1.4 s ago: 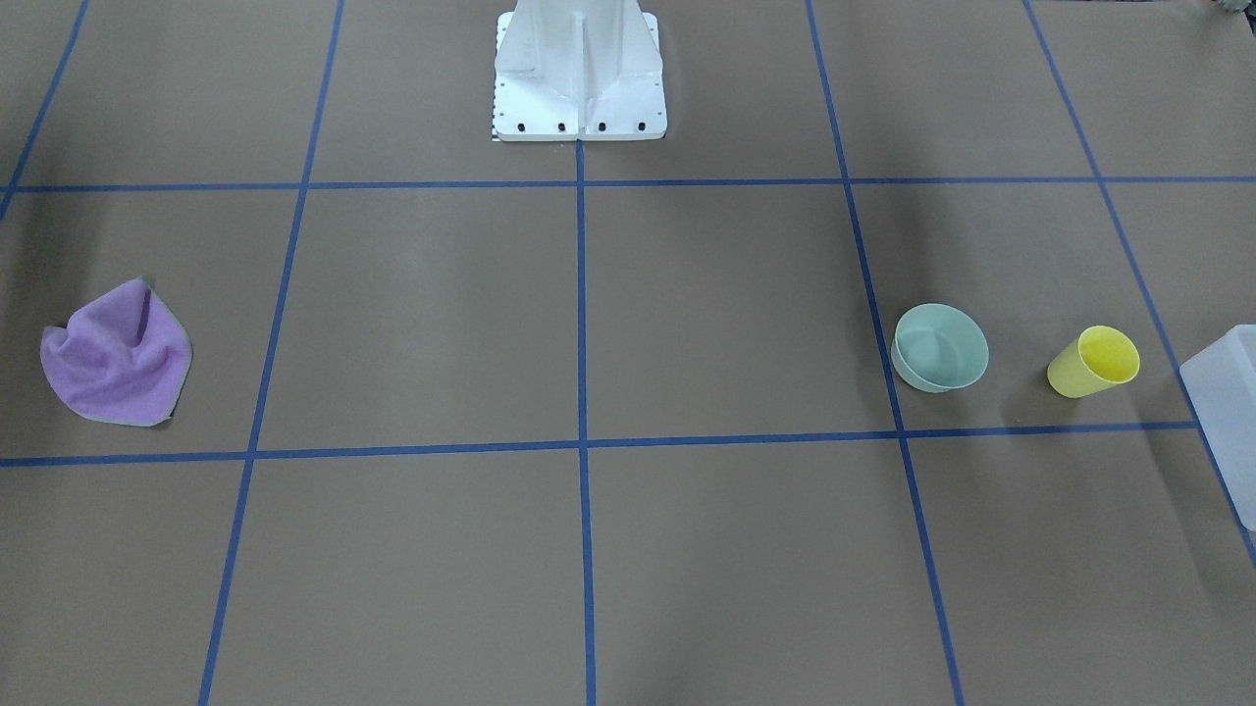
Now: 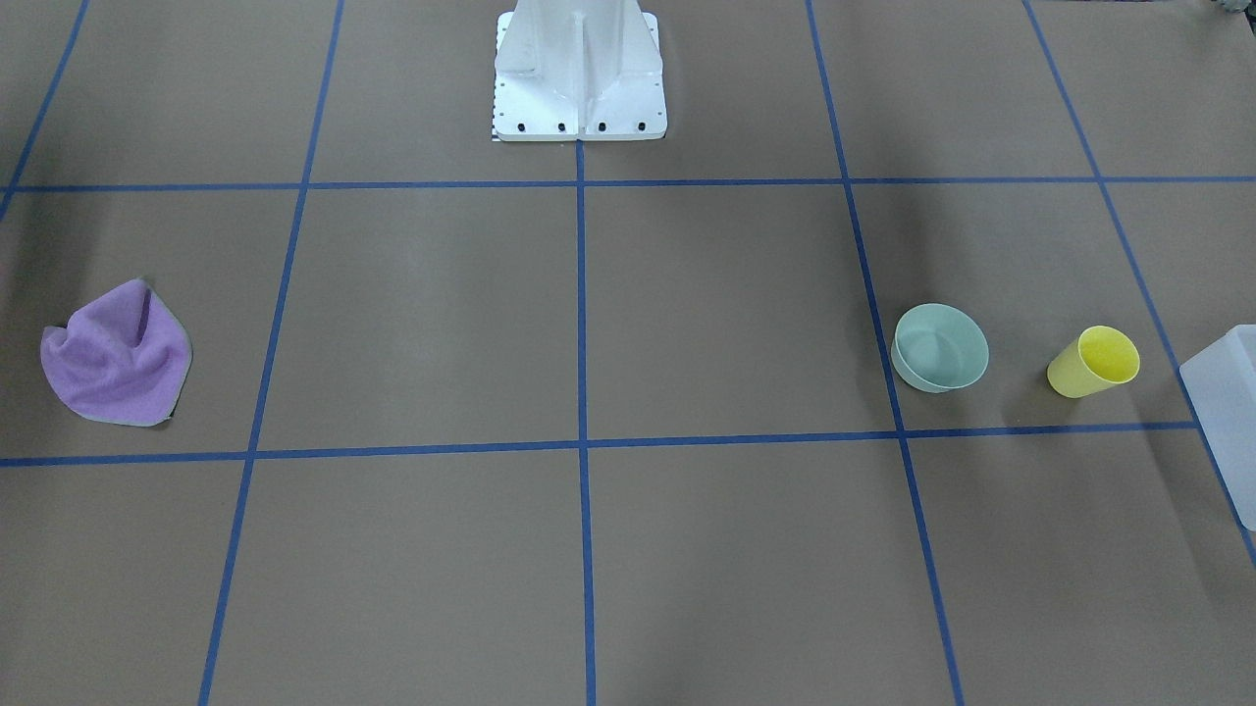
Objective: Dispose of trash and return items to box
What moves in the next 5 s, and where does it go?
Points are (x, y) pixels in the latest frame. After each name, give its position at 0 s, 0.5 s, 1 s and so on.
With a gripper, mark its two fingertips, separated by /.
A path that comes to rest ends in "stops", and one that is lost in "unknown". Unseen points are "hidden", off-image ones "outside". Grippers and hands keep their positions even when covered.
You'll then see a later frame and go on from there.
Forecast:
robot's left gripper: outside outside outside outside outside outside/(1227, 309) (1207, 331)/(1154, 344) (1166, 335)/(1111, 346) (1137, 346)/(1101, 352) (1109, 343)/(1108, 343) (1196, 334)/(1195, 334)

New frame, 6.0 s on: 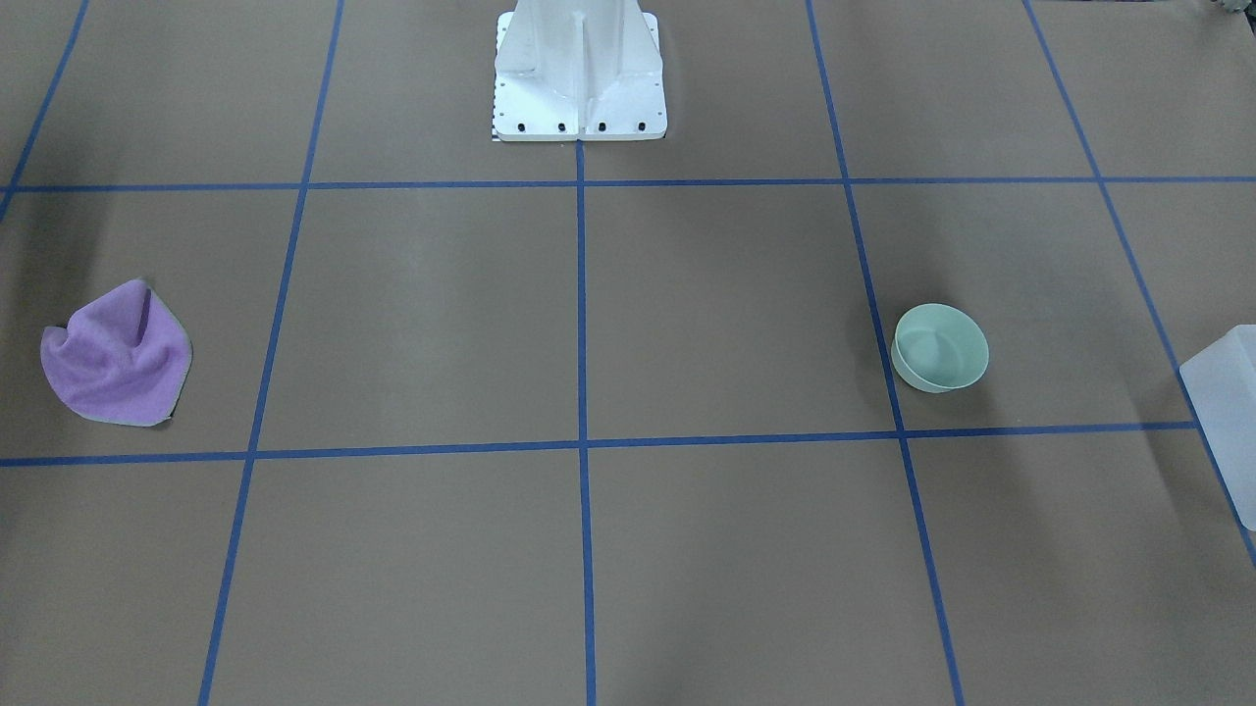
purple cloth: (118, 357) (118, 357) (118, 357) (118, 357) (118, 357) (118, 357) (119, 357) (121, 357) (118, 363) (98, 382) (46, 379)
robot's left gripper: outside outside outside outside outside outside/(1225, 386) (1191, 341)/(1142, 373) (1180, 340)/(1130, 370) (1143, 339)/(1090, 367) (1098, 340)/(1043, 364) (1090, 328)/(1037, 345)
robot's right gripper: outside outside outside outside outside outside (35, 318)/outside (115, 323)/(38, 339) (126, 348)/(77, 361) (59, 368)/(56, 368) outside

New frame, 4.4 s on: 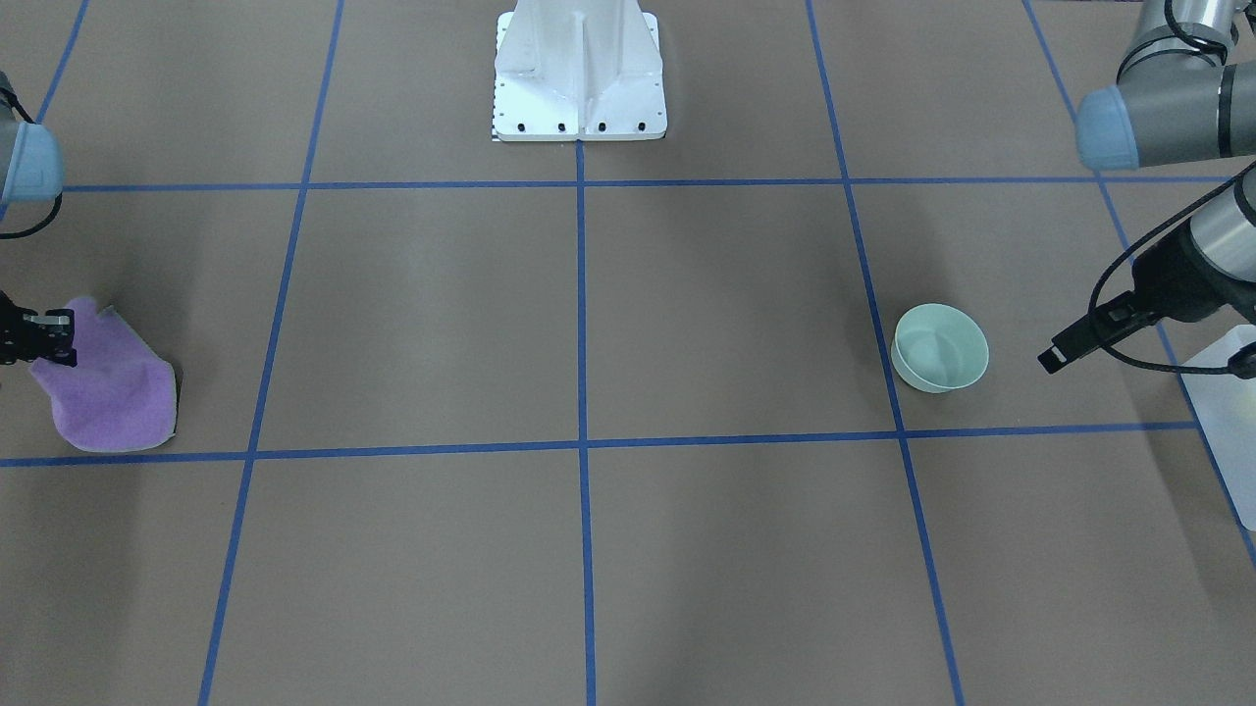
purple cloth: (106, 382) (54, 380) hidden hidden hidden hidden hidden hidden hidden hidden hidden
pale green bowl: (940, 347) (940, 347) (940, 347) (939, 348) (934, 346) (927, 336) (969, 343) (1048, 364) hidden hidden hidden
robot's left gripper: (1102, 340)/(1047, 365) (1095, 330)/(1041, 348) (1032, 325)/(977, 340) (995, 332)/(945, 345) (954, 339)/(938, 344) (941, 328)/(939, 328) (969, 333)/(968, 334) (1059, 351)/(1057, 352) (1241, 365)/(1240, 366) outside outside
robot's right gripper: (67, 367)/(64, 367) (0, 363)/outside outside outside outside outside outside outside outside outside outside

